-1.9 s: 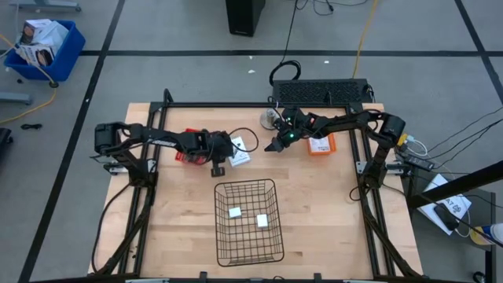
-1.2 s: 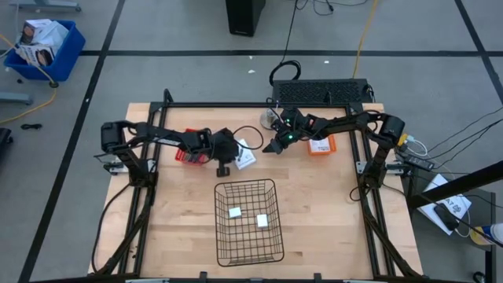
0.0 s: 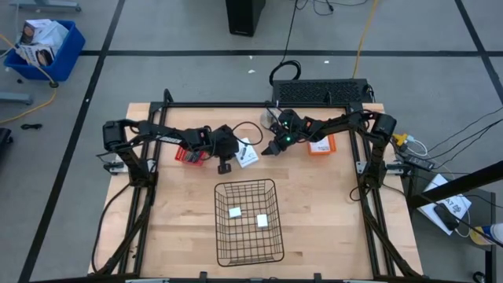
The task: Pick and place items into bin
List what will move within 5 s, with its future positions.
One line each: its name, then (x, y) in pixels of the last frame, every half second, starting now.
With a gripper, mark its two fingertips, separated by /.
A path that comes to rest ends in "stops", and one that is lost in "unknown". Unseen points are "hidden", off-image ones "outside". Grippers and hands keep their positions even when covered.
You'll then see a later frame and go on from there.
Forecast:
robot's right gripper: (261, 154)/(263, 152) (259, 156)/(261, 155) (258, 156)/(261, 155) (263, 153)/(266, 151) (258, 156)/(260, 154) (257, 157)/(260, 155) (256, 158)/(259, 156) (251, 157)/(253, 155) (251, 159)/(253, 157) (247, 162)/(247, 160) (251, 162)/(252, 160)

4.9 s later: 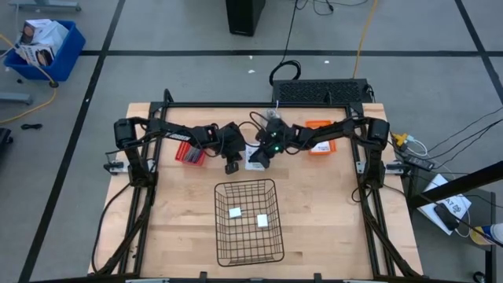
robot's right gripper: (248, 161)/(249, 158) (261, 159)/(263, 156) (274, 158)/(276, 155) (267, 161)/(270, 158) (263, 159)/(265, 157) (260, 164)/(262, 162) (259, 162)/(260, 160) (248, 153)/(249, 150) (250, 154)/(251, 152) (250, 157)/(251, 154) (253, 165)/(254, 163)

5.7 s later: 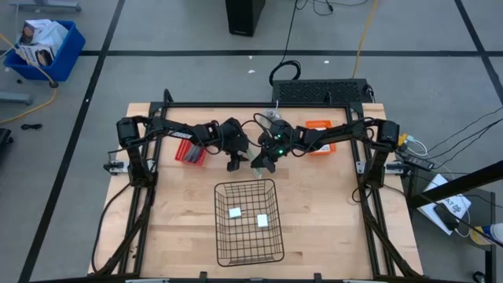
white labeled package: (254, 163) (255, 164) (256, 166) (256, 167) (256, 167) (256, 167) (256, 167) (256, 167) (260, 166) (265, 165) (271, 164)
robot's left gripper: (249, 153)/(249, 160) (249, 159)/(248, 164) (246, 158)/(246, 163) (249, 155)/(248, 163) (250, 158)/(249, 165) (247, 157)/(246, 168) (253, 157)/(250, 170) (254, 164)/(251, 173) (253, 167)/(252, 169) (255, 161)/(254, 163) (260, 157)/(260, 159)
robot's right gripper: (256, 171)/(257, 168) (260, 174)/(260, 172) (261, 176)/(261, 173) (261, 177)/(262, 174) (261, 177)/(262, 174) (261, 177)/(262, 174) (262, 178)/(262, 175) (262, 178)/(262, 175) (261, 177)/(261, 175) (259, 164)/(258, 161) (274, 150)/(276, 145)

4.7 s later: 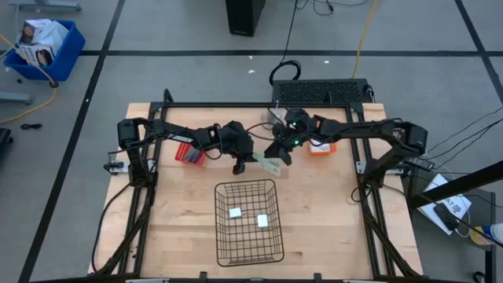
white labeled package: (266, 164) (274, 163) (276, 160) (276, 157) (278, 155) (284, 153) (294, 147) (305, 141) (313, 136) stops
robot's left gripper: (257, 158)/(256, 161) (263, 157)/(263, 160) (265, 154)/(265, 156) (265, 152)/(265, 154) (265, 152)/(265, 154) (264, 150)/(265, 154) (266, 157)/(266, 162) (270, 167)/(270, 172) (271, 170)/(270, 175) (270, 170)/(270, 176) (271, 176)/(271, 181)
robot's right gripper: (263, 157)/(263, 154) (275, 154)/(276, 144) (279, 156)/(282, 144) (280, 156)/(283, 144) (279, 155)/(282, 148) (285, 151)/(285, 149) (308, 130)/(309, 129) (316, 134)/(318, 134) (318, 136)/(320, 136) (311, 138)/(318, 137) (308, 137)/(315, 133)

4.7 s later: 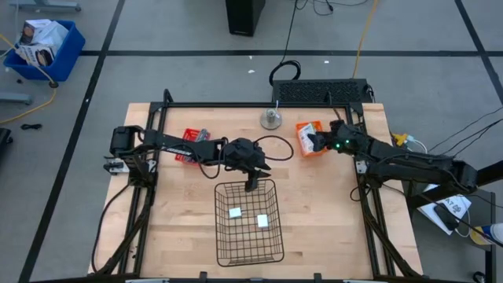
robot's left gripper: (271, 170)/(271, 176) (272, 185)/(270, 191) (253, 202)/(251, 209) (228, 192)/(227, 198) (218, 174)/(217, 179) (210, 168)/(209, 173) (209, 163)/(209, 169) stops
robot's right gripper: (308, 135)/(315, 133) (304, 157)/(306, 150) (312, 191)/(306, 180) (315, 197)/(309, 185) (322, 194)/(316, 182) (320, 181)/(318, 169) (318, 189)/(314, 177) stops

